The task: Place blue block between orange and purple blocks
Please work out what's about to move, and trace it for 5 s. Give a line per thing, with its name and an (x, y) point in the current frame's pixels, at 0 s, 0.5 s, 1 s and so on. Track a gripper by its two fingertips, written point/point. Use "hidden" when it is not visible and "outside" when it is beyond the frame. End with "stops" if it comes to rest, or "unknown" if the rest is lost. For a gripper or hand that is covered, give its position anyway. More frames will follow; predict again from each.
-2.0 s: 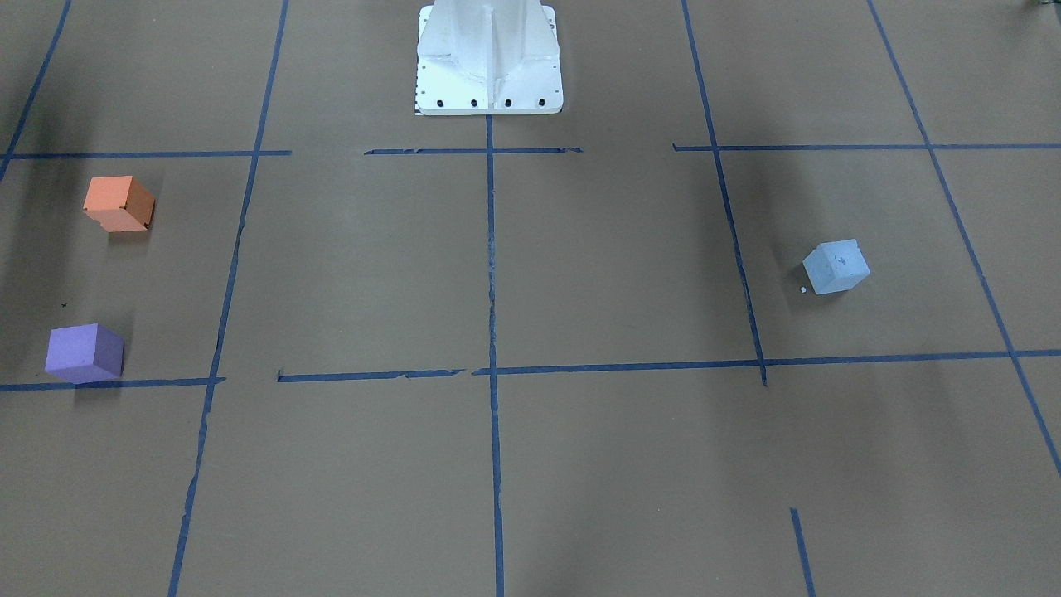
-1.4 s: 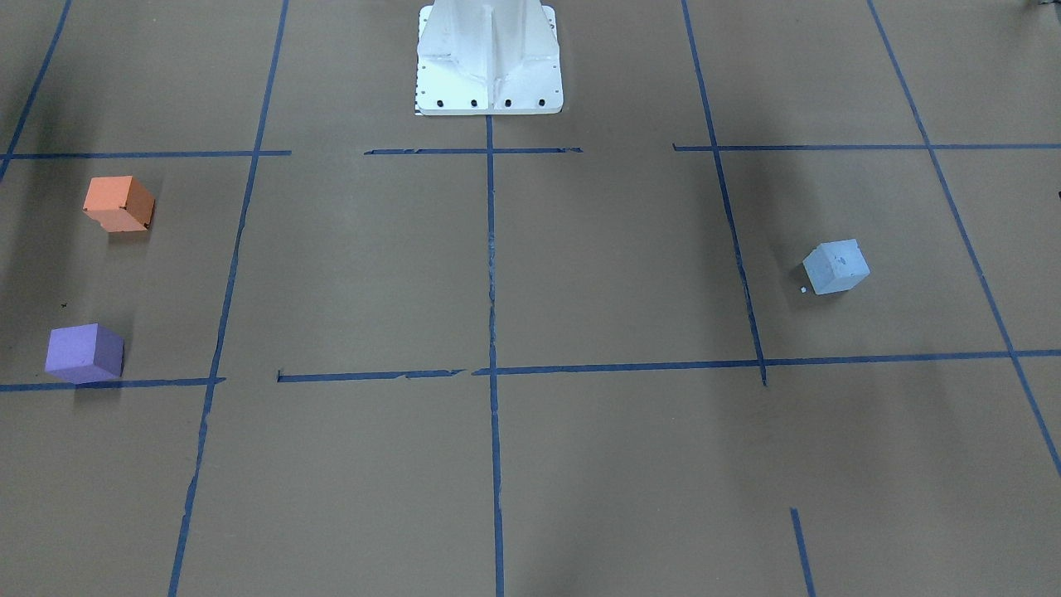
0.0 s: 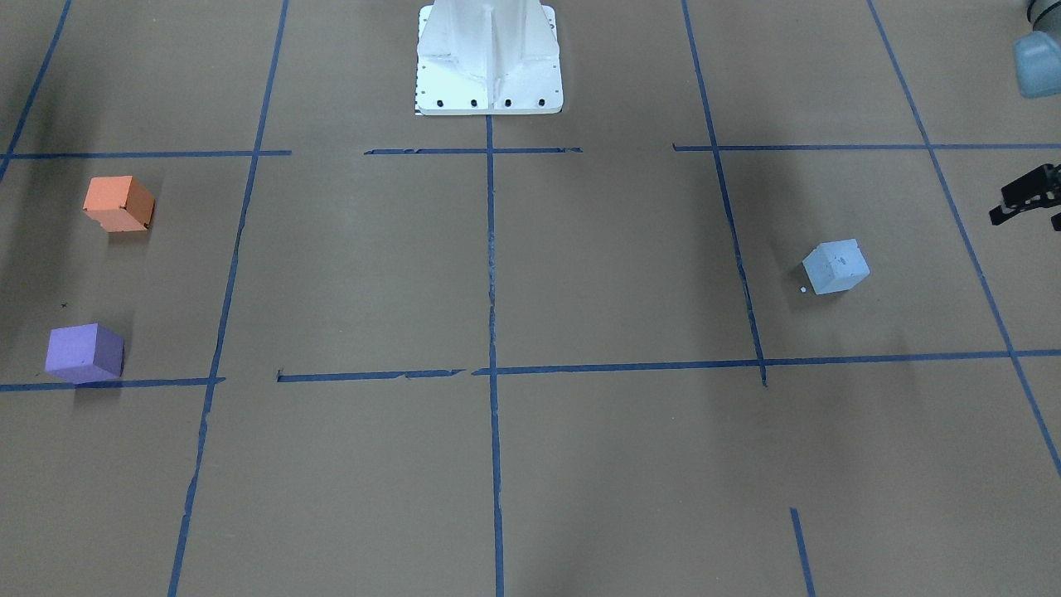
light blue block: (836, 267) (836, 267) (822, 271) (780, 273) (638, 259) (495, 246) (483, 243) stops
robot's left gripper: (994, 237)/(940, 234) (879, 252)/(827, 254) (859, 268)/(808, 272) (806, 282)/(774, 282) (613, 255)/(581, 252) (508, 246)/(477, 245) (508, 248)/(457, 244) (585, 241)/(523, 233) (725, 229)/(662, 215) (761, 229)/(699, 215) (762, 227)/(699, 212)
robot's right gripper: outside outside outside outside outside outside outside (204, 233)/(148, 237) (444, 229)/(387, 228) (505, 239)/(448, 238) (499, 248)/(446, 251)

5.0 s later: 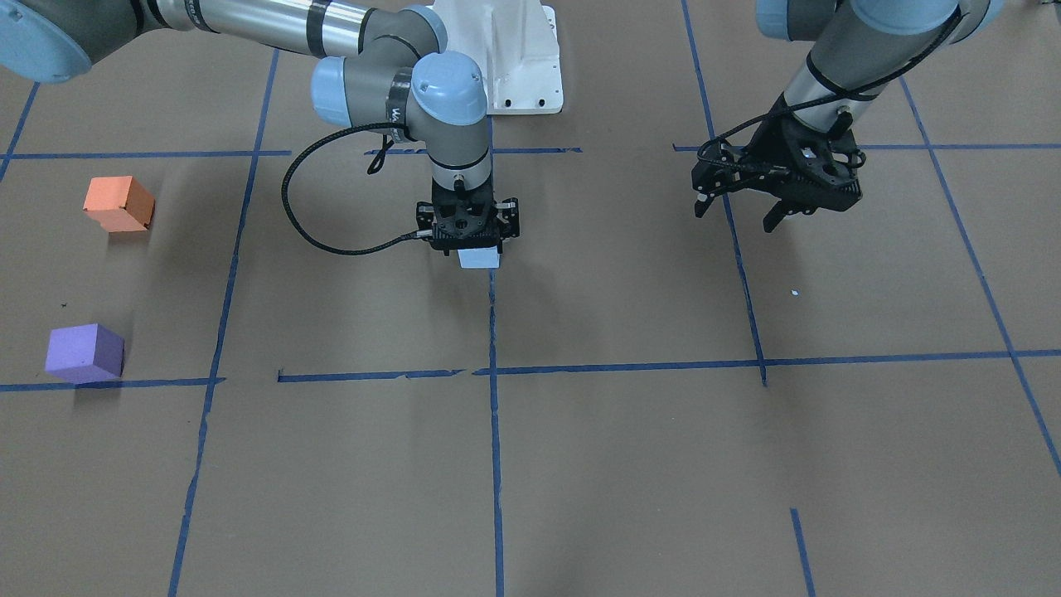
light blue block: (481, 242) (433, 241) (290, 245) (121, 254) (107, 270) (98, 282) stops
robot's left gripper: (762, 227)/(699, 212) (762, 224)/(698, 209) (764, 217)/(700, 202) (764, 216)/(701, 201) (765, 218)/(702, 203) (770, 221)/(706, 207) (818, 230)/(753, 216) (981, 234)/(907, 216) outside/(1054, 208) outside outside
robot's right gripper: (498, 249)/(448, 251) (472, 249)/(440, 251) (312, 255)/(278, 256) (133, 262)/(97, 260) (117, 278)/(82, 275) (118, 293)/(84, 291) (128, 286)/(73, 284) (62, 238)/outside outside outside outside

